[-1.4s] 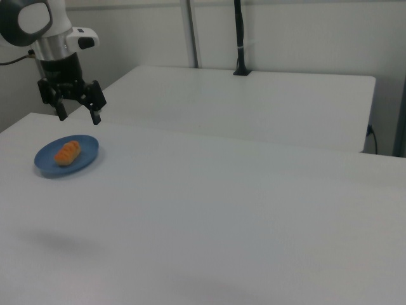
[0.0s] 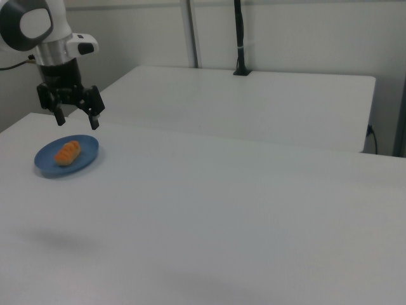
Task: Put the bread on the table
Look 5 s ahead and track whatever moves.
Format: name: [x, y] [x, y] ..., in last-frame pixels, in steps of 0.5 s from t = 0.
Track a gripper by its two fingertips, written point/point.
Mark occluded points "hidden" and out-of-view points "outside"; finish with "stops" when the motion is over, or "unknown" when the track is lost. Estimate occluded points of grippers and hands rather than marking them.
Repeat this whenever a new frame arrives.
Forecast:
braided bread roll: [67, 153] [67, 153] [67, 153] [67, 153] [67, 153] [67, 153] [67, 153] [69, 150] [75, 141] [81, 132] [93, 139]
gripper: [96, 128]/[65, 125] [71, 139]/[40, 138] [63, 139]/[35, 137] [74, 139]/[49, 137] [74, 145]/[53, 141] [79, 147]/[58, 144] [73, 155]/[52, 152] [66, 156]/[59, 156] [66, 153]/[63, 153] [70, 128]/[67, 128] [81, 136]/[78, 135]

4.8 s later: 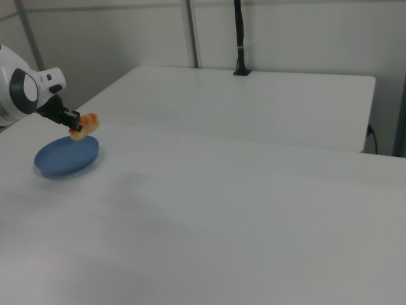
braided bread roll: [84, 126] [109, 162] [133, 198] [157, 232] [151, 225] [147, 228] [143, 231] stops
gripper: [80, 129]/[77, 128] [82, 149]/[78, 149] [118, 195]/[113, 195] [157, 233]/[152, 233] [152, 227]/[148, 228] [145, 236]/[136, 237] [146, 234]/[113, 232] [141, 202]/[108, 196] [119, 153]/[91, 142] [91, 137]/[63, 126] [107, 126]/[78, 119]

